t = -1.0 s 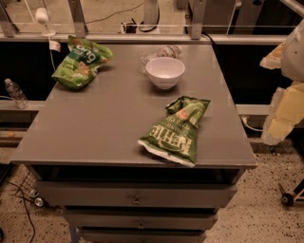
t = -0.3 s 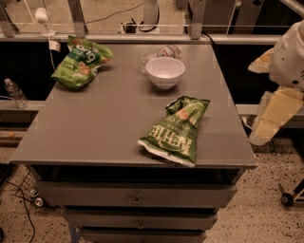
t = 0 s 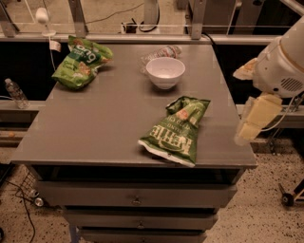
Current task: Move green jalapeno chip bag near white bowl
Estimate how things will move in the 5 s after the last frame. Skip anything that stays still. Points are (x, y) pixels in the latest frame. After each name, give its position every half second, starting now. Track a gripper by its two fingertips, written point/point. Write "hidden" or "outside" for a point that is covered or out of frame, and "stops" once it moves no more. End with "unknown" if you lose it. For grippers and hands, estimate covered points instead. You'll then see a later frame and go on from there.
dark green Kettle jalapeno chip bag: (178, 131) (178, 131) (178, 131) (178, 131) (182, 127) (187, 121) (193, 115) (202, 106) (205, 102) (201, 99) (192, 92)
robot gripper with yellow fingers: (234, 75)/(239, 142) (217, 80)/(223, 142) (202, 85)/(209, 144) (193, 89)/(201, 144) (194, 92)/(200, 135) (199, 95)/(202, 121) (205, 99)/(205, 107) (213, 94)/(213, 101) (218, 91)/(218, 98) (213, 87)/(212, 94) (203, 78)/(203, 85)

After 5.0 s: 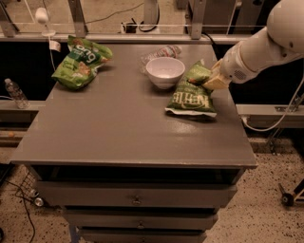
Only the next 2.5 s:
dark green Kettle jalapeno chip bag: (192, 92) (189, 89) (189, 89) (188, 90) (186, 94) (185, 97)
robot gripper with yellow fingers: (203, 78)/(203, 85) (200, 75)/(199, 83) (199, 76)/(199, 83) (199, 72)/(196, 87) (209, 61)/(199, 97) (217, 54)/(204, 103)

